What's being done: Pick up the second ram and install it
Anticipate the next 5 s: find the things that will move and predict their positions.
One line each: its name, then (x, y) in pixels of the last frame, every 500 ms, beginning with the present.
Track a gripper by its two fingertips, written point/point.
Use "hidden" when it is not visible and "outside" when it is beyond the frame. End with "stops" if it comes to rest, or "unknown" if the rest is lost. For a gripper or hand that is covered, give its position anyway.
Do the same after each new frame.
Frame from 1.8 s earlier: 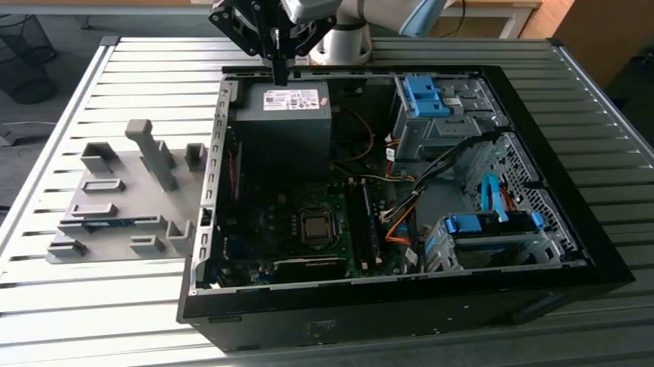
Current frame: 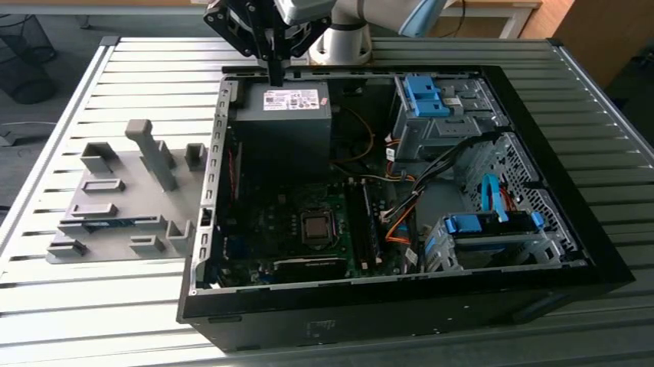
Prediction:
gripper: (278, 83)/(277, 83) (277, 83)/(276, 83) (276, 83)/(275, 83) (275, 84)/(274, 84) (273, 84)/(273, 84) (272, 84)/(272, 84) (271, 84)/(270, 84) (269, 85)/(269, 85) stops

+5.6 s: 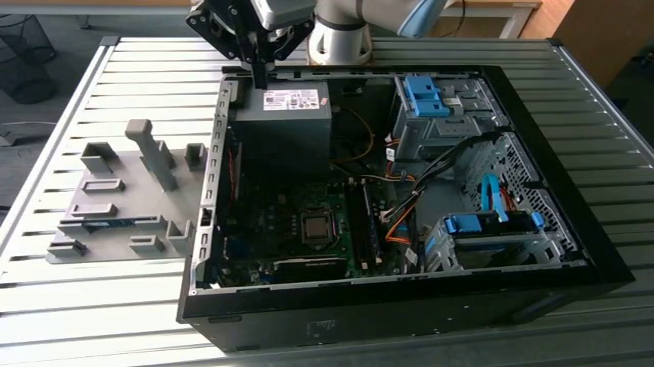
gripper: (263, 85)/(263, 85) (262, 86)/(261, 86) (260, 86)/(260, 86) (259, 86)/(258, 86) (257, 86)/(257, 86) (256, 86)/(255, 86) (254, 87)/(253, 87) (252, 87)/(251, 87) (250, 87)/(249, 87) stops

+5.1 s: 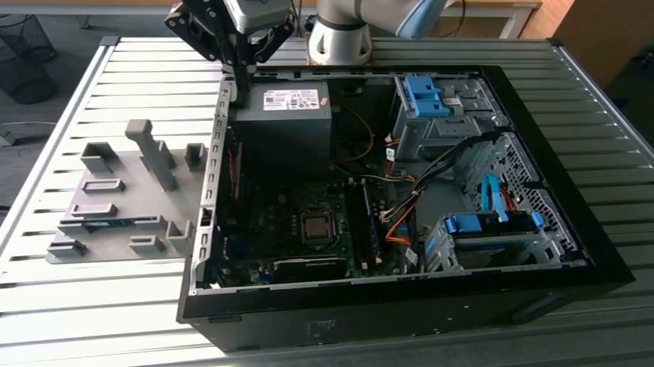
gripper: (246, 87)/(245, 87) (244, 87)/(244, 87) (242, 87)/(241, 87) (237, 87)/(236, 87) (230, 88)/(229, 88) (218, 88)/(217, 88) (203, 90)/(202, 90) (188, 92)/(187, 92) (174, 93)/(174, 93) (163, 93)/(163, 93) (153, 93)/(153, 93)

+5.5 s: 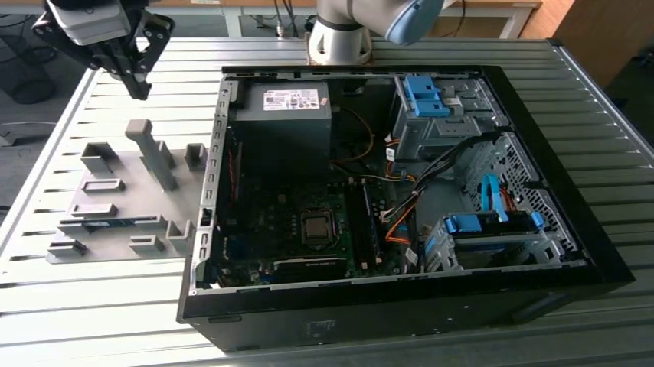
gripper: (144, 94)/(143, 94) (134, 94)/(134, 94) (124, 95)/(124, 95) (114, 95)/(114, 95) (103, 96)/(102, 96) (96, 96)/(96, 96) (96, 96)/(96, 96) (95, 96)/(95, 96) (91, 96)/(91, 96) (84, 96)/(84, 96) (74, 98)/(74, 98)

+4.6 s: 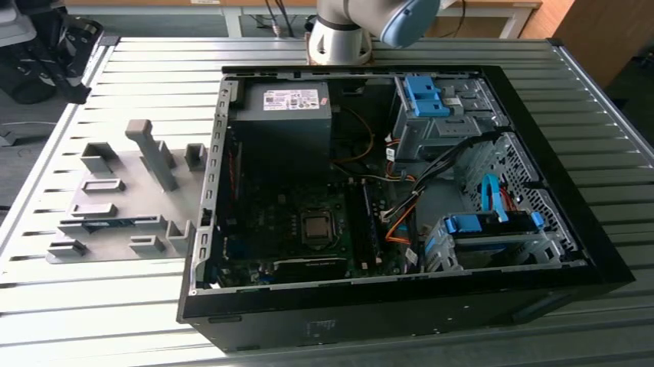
gripper: (82, 97)/(82, 97) (73, 99)/(72, 99) (63, 106)/(63, 106) (58, 112)/(57, 112) stops

